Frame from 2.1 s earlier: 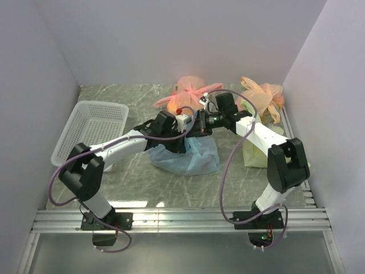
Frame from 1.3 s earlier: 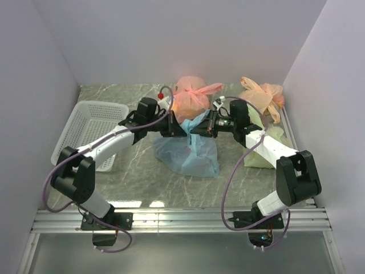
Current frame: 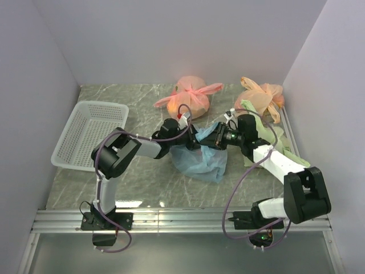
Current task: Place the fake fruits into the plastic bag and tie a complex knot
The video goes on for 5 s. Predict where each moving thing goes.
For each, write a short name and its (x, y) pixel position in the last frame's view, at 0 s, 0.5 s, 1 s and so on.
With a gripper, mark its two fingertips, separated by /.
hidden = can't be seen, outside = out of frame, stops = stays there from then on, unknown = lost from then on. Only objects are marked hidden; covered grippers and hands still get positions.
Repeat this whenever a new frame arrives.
blue plastic bag: (201, 157) (201, 154) (201, 153) (198, 156) (193, 156) (191, 156) stops
robot's left gripper: (211, 144)/(211, 144) (212, 138)/(212, 138) (212, 139)/(212, 139) (213, 140)/(213, 140) (207, 141)/(207, 141) (205, 144)/(205, 144) (206, 140)/(206, 140) (203, 145)/(203, 145) (204, 142)/(204, 142) stops
robot's right gripper: (199, 143)/(200, 143) (215, 139)/(225, 136) (220, 131)/(227, 135) (201, 150)/(209, 155) (190, 143)/(198, 149) (194, 148)/(201, 150) (188, 147)/(198, 149) (199, 140)/(207, 140) (194, 149)/(195, 148) (202, 148)/(207, 147) (208, 127)/(212, 127)

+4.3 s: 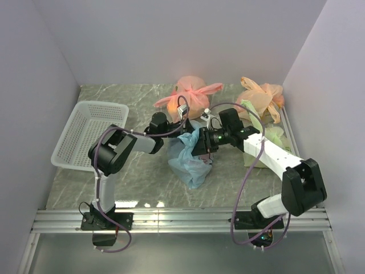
robot's left gripper: (206, 141)/(206, 141) (205, 140)/(205, 140) (204, 140)/(204, 140) (205, 140)/(205, 140) (206, 140)/(206, 140) (210, 146)/(210, 146) (209, 147)/(209, 147) stops
robot's right gripper: (191, 154)/(194, 153) (210, 134)/(215, 132) (203, 135)/(210, 134) (193, 143)/(200, 144) (186, 136)/(191, 138) (189, 139)/(196, 139) (201, 142)/(206, 141) (193, 140)/(197, 140) (207, 145)/(211, 144) (203, 143)/(207, 142) (206, 144)/(206, 144)

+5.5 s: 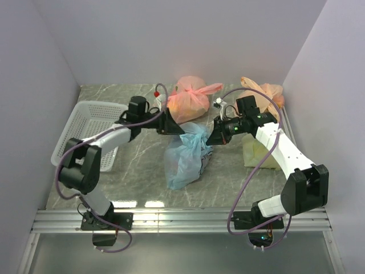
robot's left gripper: (181, 133)/(185, 133) (170, 120)/(177, 125) (182, 134)/(188, 137) (161, 132)/(161, 132) (152, 144)/(152, 144) (150, 138)/(153, 140) (151, 139)/(155, 141) (148, 141)/(155, 144) (151, 145)/(159, 148) (156, 156)/(161, 158) (145, 144)/(145, 144)
robot's right gripper: (206, 143)/(206, 143) (207, 141)/(207, 141) (205, 141)/(205, 141) (213, 141)/(213, 141) (222, 147)/(222, 147) (217, 139)/(227, 136) (216, 147)/(225, 147) (213, 151)/(214, 151) (215, 151)/(215, 151) (216, 149)/(216, 149) (225, 144)/(225, 144)

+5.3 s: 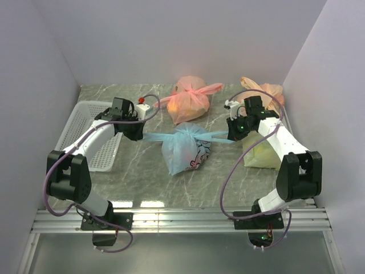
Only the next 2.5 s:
blue plastic bag: (186, 147) (186, 134) (185, 151) stops
robot's left gripper: (140, 138)/(140, 138) (140, 117)/(140, 117) (140, 145)/(140, 145) (134, 126)/(146, 132) (134, 94)/(150, 100) (136, 109)/(152, 111)
robot's right gripper: (231, 139)/(231, 139) (232, 126)/(232, 126) (227, 147)/(227, 147) (222, 133)/(230, 128) (213, 111)/(225, 105) (196, 112)/(210, 108)

